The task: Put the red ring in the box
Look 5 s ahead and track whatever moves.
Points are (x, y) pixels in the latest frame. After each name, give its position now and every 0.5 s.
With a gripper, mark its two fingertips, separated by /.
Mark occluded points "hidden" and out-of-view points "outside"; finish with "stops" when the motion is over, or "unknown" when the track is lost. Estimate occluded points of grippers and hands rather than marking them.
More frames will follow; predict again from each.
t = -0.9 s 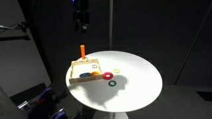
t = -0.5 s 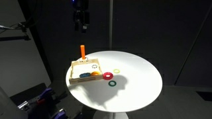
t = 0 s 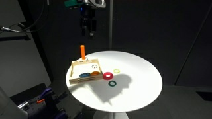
red ring: (108, 76) (108, 76) (108, 76) (108, 76) (108, 76) (108, 76) (108, 76) (108, 76) (108, 77) (109, 74) (110, 67)
gripper: (90, 40)/(84, 37) (101, 52)/(95, 48) (107, 65)/(101, 60) (112, 74)/(106, 68) (116, 78)/(110, 73) (117, 79)/(111, 75) (116, 80)/(110, 76) (115, 80)/(109, 76) (113, 80)/(110, 78) (113, 77)/(111, 76) (114, 69)/(112, 68)

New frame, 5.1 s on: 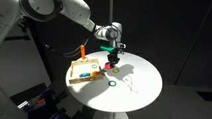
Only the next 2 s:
red ring: (110, 65) (100, 59) (94, 70) stops
gripper: (113, 68)/(111, 67) (104, 60)/(102, 59) (97, 53)/(91, 51) (91, 44)/(84, 42) (91, 35)/(84, 34)

